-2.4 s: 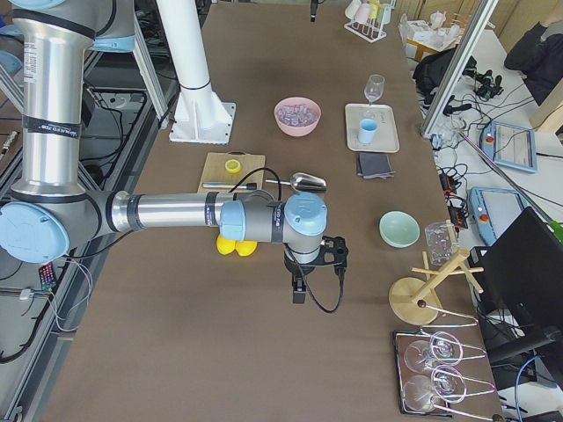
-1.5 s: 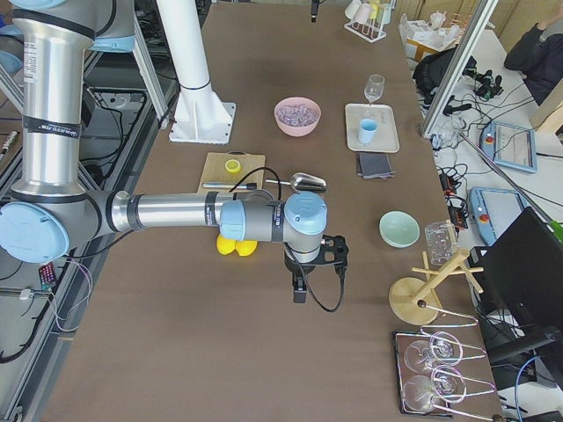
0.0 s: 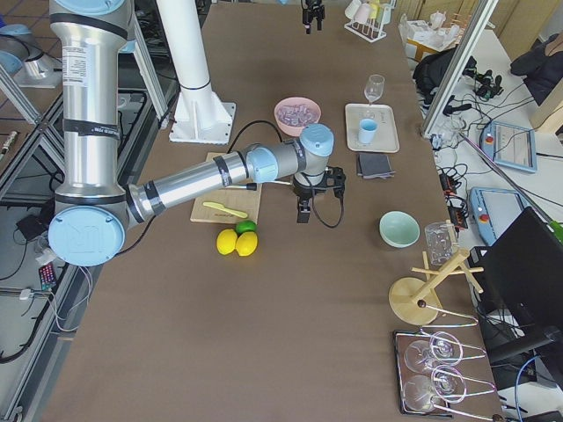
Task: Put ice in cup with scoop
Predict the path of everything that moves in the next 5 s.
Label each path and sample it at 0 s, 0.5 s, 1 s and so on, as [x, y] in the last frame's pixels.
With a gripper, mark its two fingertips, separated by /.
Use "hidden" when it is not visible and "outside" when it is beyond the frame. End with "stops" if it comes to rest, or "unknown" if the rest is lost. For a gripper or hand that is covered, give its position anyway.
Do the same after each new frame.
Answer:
metal scoop: [304, 183] [304, 183] [304, 183] [304, 183] [304, 183] [304, 183] [303, 183] [303, 182] [303, 182] [310, 170] [317, 162]
robot's left gripper: [318, 35]/[308, 38] [309, 52]/[296, 53] [308, 67]/[293, 67] [307, 81]/[291, 82] [312, 83]/[294, 85] [313, 87]/[295, 89] [314, 92]/[296, 94] [314, 93]/[296, 95] [313, 98]/[295, 99] stops
robot's right gripper: [299, 197]/[300, 221] [294, 174]/[294, 194] [280, 168]/[280, 186] [276, 173]/[275, 191] [276, 177]/[275, 194] [275, 176]/[273, 193] [273, 179]/[272, 190] [272, 184]/[272, 188] [272, 182]/[272, 186] [277, 175]/[277, 179] [291, 174]/[292, 178]

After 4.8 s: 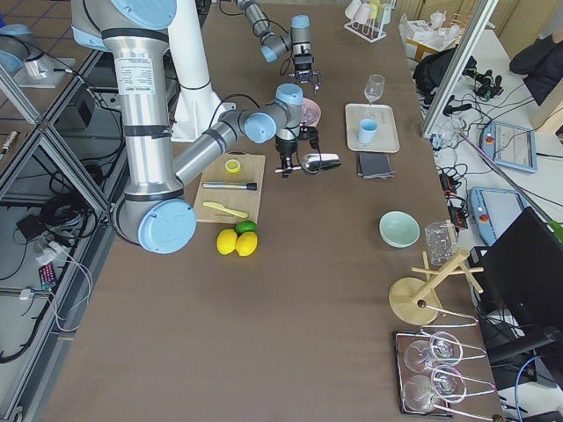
metal scoop: [315, 164] [320, 160] [312, 148] [298, 132] [292, 125] [286, 118] [282, 113] [283, 112] [286, 109] stops
robot's left gripper: [312, 99]/[294, 100] [312, 98]/[294, 100] [312, 97]/[293, 98] [312, 96]/[294, 98] [311, 96]/[293, 97] [311, 95]/[293, 97] [311, 95]/[293, 96] [311, 94]/[293, 95] [310, 93]/[292, 94] [309, 91]/[291, 92] [308, 88]/[290, 89]
robot's right gripper: [284, 173]/[285, 177] [295, 175]/[298, 179] [290, 164]/[294, 167] [276, 143]/[280, 146] [266, 125]/[271, 127] [265, 119]/[269, 121] [262, 114]/[266, 116] [262, 115]/[267, 117] [262, 114]/[267, 116] [267, 103]/[271, 105] [262, 107]/[266, 109]

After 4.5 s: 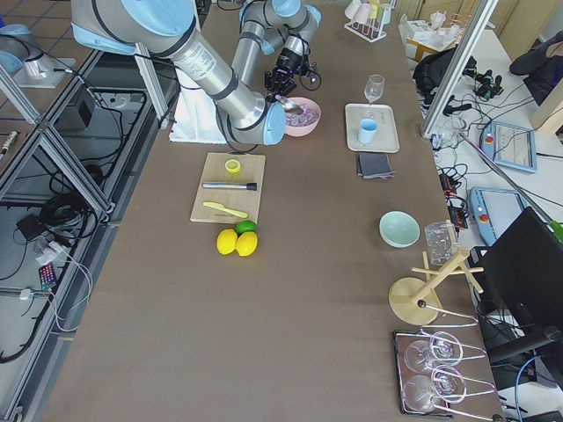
metal scoop: [289, 105] [286, 108] [283, 110] [284, 113] [285, 115] [286, 117] [288, 120] [290, 123] stops
robot's left gripper: [309, 91]/[291, 92] [308, 88]/[290, 89] [305, 91]/[287, 92] [295, 99]/[277, 99] [293, 99]/[275, 100] [294, 101]/[276, 102] [296, 103]/[278, 104] stops
robot's right gripper: [267, 103]/[271, 105] [262, 107]/[266, 109] [265, 107]/[269, 108] [265, 110]/[270, 111] [266, 113]/[270, 115] [268, 118]/[273, 119] [271, 123]/[275, 124] [273, 132]/[277, 133] [274, 133]/[278, 135] [275, 134]/[280, 135] [275, 138]/[279, 140]

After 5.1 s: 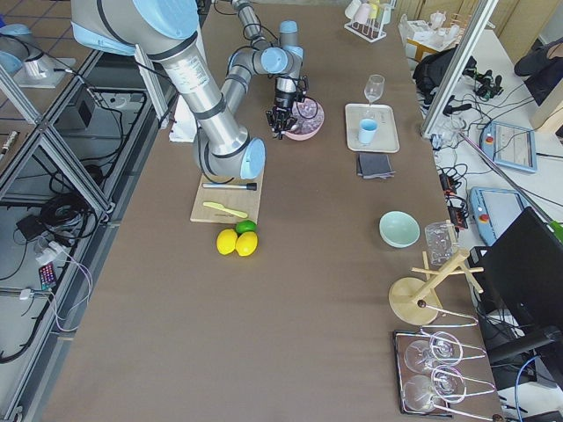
metal scoop: [292, 127] [292, 123] [292, 119] [292, 113] [293, 102] [295, 103] [298, 108] [301, 112] [313, 111] [324, 109] [334, 107]
robot's left gripper: [300, 103]/[281, 104] [301, 103]/[282, 104] [301, 103]/[282, 104] [301, 102]/[283, 103] [303, 98]/[285, 100] [304, 83]/[287, 82] [306, 67]/[289, 65] [304, 51]/[291, 51] [309, 32]/[300, 35] [308, 9]/[304, 14] outside/[304, 3]
robot's right gripper: [275, 138]/[279, 140] [274, 135]/[278, 137] [276, 134]/[280, 135] [275, 132]/[279, 134] [273, 125]/[277, 126] [273, 120]/[276, 122] [274, 122]/[276, 125] [270, 123]/[270, 127] [272, 119]/[272, 123] [290, 111]/[290, 115] [309, 104]/[308, 108]

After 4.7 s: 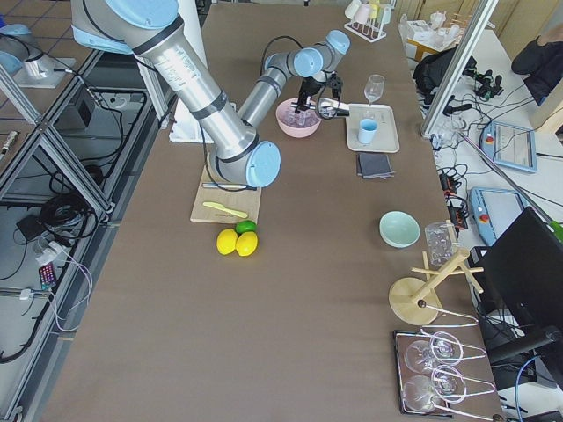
metal scoop: [328, 108] [337, 107] [346, 106] [354, 105] [354, 105] [353, 105] [351, 106] [350, 106] [349, 107] [349, 107] [340, 115]
robot's left gripper: [306, 3]/[305, 8] outside/[304, 3] outside/[303, 2] outside/[302, 0] outside stops
robot's right gripper: [296, 109]/[296, 112] [315, 103]/[315, 106] [324, 97]/[323, 100] [324, 93]/[323, 97] [325, 92]/[324, 96] [323, 93]/[321, 97] [321, 92]/[319, 96] [319, 91]/[318, 95] [319, 91]/[318, 95] [319, 92]/[317, 96] [313, 97]/[313, 102]

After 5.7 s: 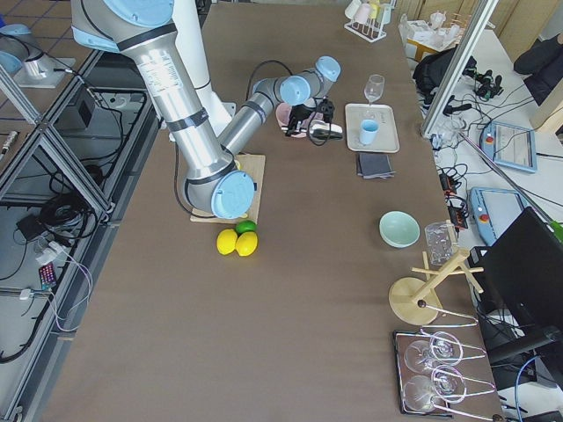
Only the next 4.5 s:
metal scoop: [321, 131] [313, 155] [308, 171] [307, 176] [306, 180] stops
robot's right gripper: [287, 131]/[287, 135] [277, 157]/[277, 161] [275, 176]/[275, 180] [276, 181]/[275, 185] [274, 180]/[274, 184] [274, 180]/[274, 184] [274, 176]/[273, 185] [276, 169]/[274, 187] [278, 166]/[276, 184] [289, 162]/[289, 181]

